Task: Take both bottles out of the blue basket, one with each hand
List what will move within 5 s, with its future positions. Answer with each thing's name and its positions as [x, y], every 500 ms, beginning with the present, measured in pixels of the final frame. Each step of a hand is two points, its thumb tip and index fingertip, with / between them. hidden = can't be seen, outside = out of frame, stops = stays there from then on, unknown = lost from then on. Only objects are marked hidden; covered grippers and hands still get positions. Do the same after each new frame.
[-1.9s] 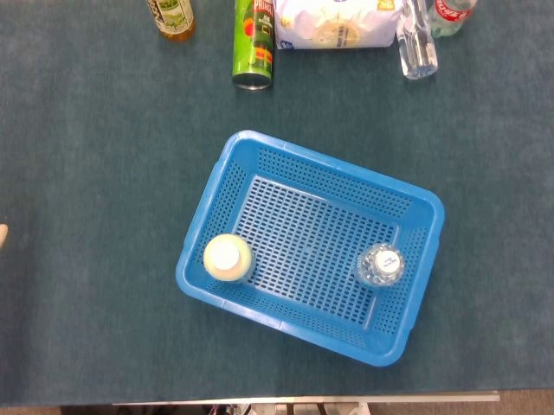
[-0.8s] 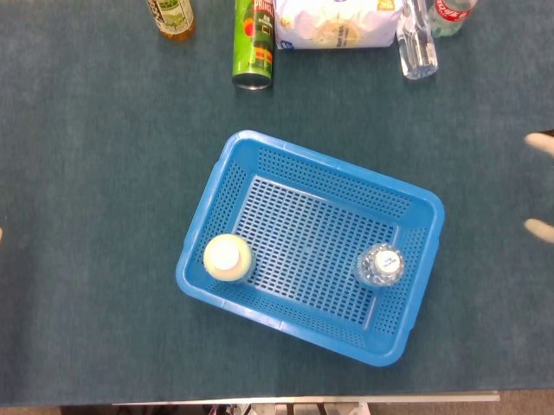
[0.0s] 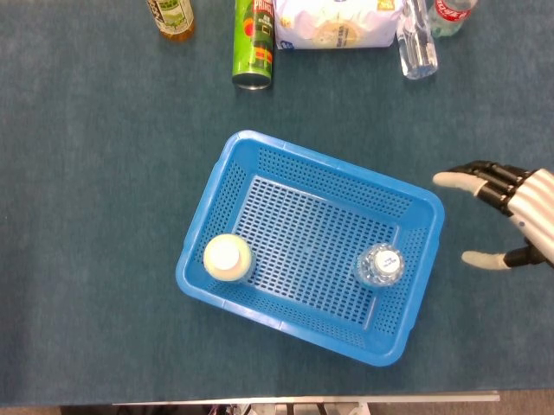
clear Aquafina water bottle: [379, 265] [379, 265] [379, 265] [379, 265] [379, 265] [379, 265] [380, 266] [385, 258] [392, 233] [436, 210] [507, 234]
right robot hand: [465, 257]/[435, 179] [442, 274]/[392, 207] [423, 284]/[358, 230] [403, 284]/[334, 237] [402, 293]/[338, 256] [403, 290]/[345, 257] [400, 291]/[351, 261] [401, 283]/[366, 254] [406, 260]/[377, 226] [449, 242]/[426, 201] [515, 264]/[497, 215]

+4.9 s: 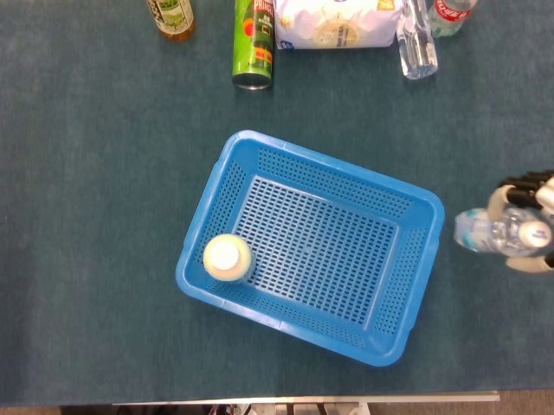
clear Aquafina water bottle: [503, 232] [522, 242] [503, 211] [497, 202] stops
left robot hand: outside outside [32, 245]/[23, 195] [98, 256]/[104, 192] [160, 267]/[182, 199] [201, 280]/[233, 216] [229, 288]/[267, 229] [232, 291]/[271, 236] [235, 291]/[272, 242] [236, 291]/[269, 246] [236, 289]/[261, 251]
right robot hand: [509, 263]/[493, 218] [539, 270]/[512, 201] [552, 224]/[541, 144] outside outside outside outside outside outside outside outside

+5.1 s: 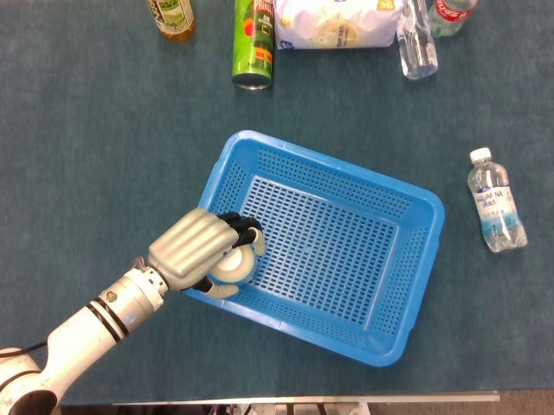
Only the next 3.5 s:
cream bottle with blue label: [232, 260] [231, 260] [235, 261] [236, 256] [220, 227] [199, 197] [145, 180] [103, 225]
left robot hand: [235, 289]/[260, 252] [237, 288]/[257, 253] [239, 287]/[257, 252] [237, 280]/[256, 247] [216, 252]/[235, 220] [194, 227]/[209, 195] [145, 210]/[159, 176] [107, 245]/[116, 211]

